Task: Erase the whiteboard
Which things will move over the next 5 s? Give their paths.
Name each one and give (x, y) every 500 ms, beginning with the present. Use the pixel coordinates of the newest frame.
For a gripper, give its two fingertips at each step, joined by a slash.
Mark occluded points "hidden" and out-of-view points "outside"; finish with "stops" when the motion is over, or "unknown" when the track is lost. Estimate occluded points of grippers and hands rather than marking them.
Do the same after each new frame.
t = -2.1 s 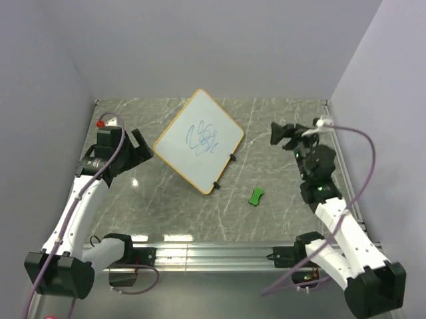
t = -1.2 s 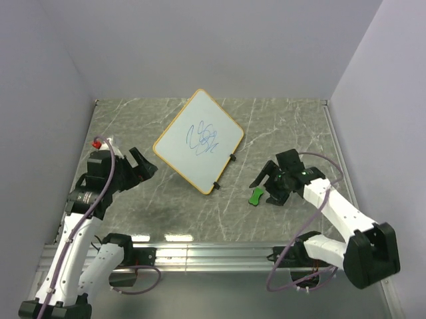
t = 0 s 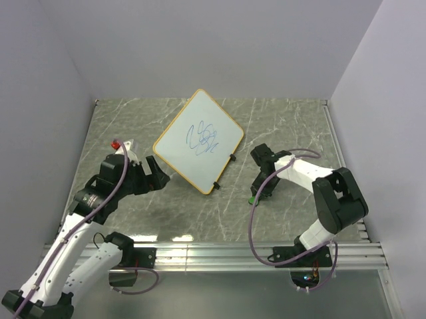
green eraser: (256, 195) (254, 177) (246, 147) (214, 125) (191, 128) (192, 136) (199, 142) (199, 134) (221, 152) (208, 139) (199, 127)
robot's left gripper: (147, 182)/(168, 177) (156, 160)/(175, 153) (160, 163)/(176, 154) (177, 155)/(183, 151) (183, 149)/(184, 149) (183, 149)/(183, 149) (182, 150)/(182, 149) (181, 150)/(181, 150) (181, 150)/(181, 150) (183, 149)/(183, 149) (185, 148)/(185, 148)
robot's right gripper: (255, 196)/(259, 198) (256, 178)/(260, 182) (244, 144)/(247, 147) (212, 122)/(216, 124) (187, 126)/(190, 128) (192, 138)/(196, 140) (209, 159)/(213, 161) (175, 117)/(179, 120) (221, 153)/(225, 156) (204, 131)/(207, 134) (187, 119)/(190, 122)

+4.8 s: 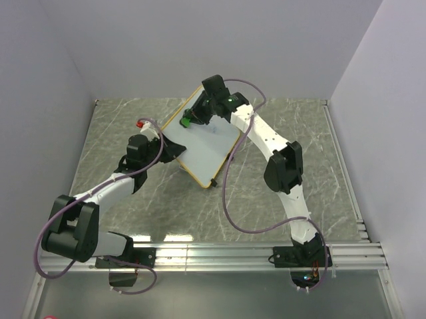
yellow-framed whiteboard: (202, 136) (202, 136) (204, 133) (205, 132) (206, 132) (206, 132) (207, 132) (208, 138) (205, 143) (201, 150) (200, 153)
green eraser: (186, 119) (223, 143) (220, 127) (186, 106) (205, 111) (221, 123) (228, 135) (235, 152) (254, 154) (252, 152) (251, 152)
robot's left gripper: (185, 148)/(185, 148) (186, 148)/(186, 148) (190, 147)/(191, 147) (191, 146)/(191, 146) (192, 146)/(193, 146) (192, 146)/(193, 146) (194, 146)/(194, 146) (193, 153)/(194, 153) (190, 159)/(190, 159) (183, 167)/(185, 167) (176, 180)/(185, 178)
robot's right gripper: (184, 117)/(188, 121) (220, 142)/(223, 145) (217, 127)/(221, 130) (183, 105)/(185, 108) (202, 109)/(204, 112) (221, 128)/(224, 131) (225, 135)/(228, 138) (233, 153)/(236, 156) (255, 146)/(266, 157) (258, 152)/(272, 165) (258, 154)/(272, 167)

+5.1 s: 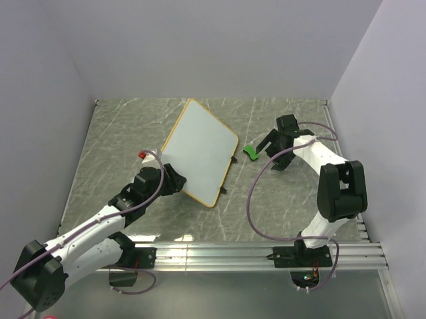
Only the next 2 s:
robot's left gripper: (175, 181)/(185, 178) (171, 177)/(187, 175) (162, 168)/(183, 165) (143, 172)/(166, 168) (117, 137)/(144, 128)
robot's right gripper: (258, 154)/(273, 167) (258, 154)/(273, 167) (259, 148)/(274, 162) (257, 151)/(271, 165) (269, 143)/(284, 150)

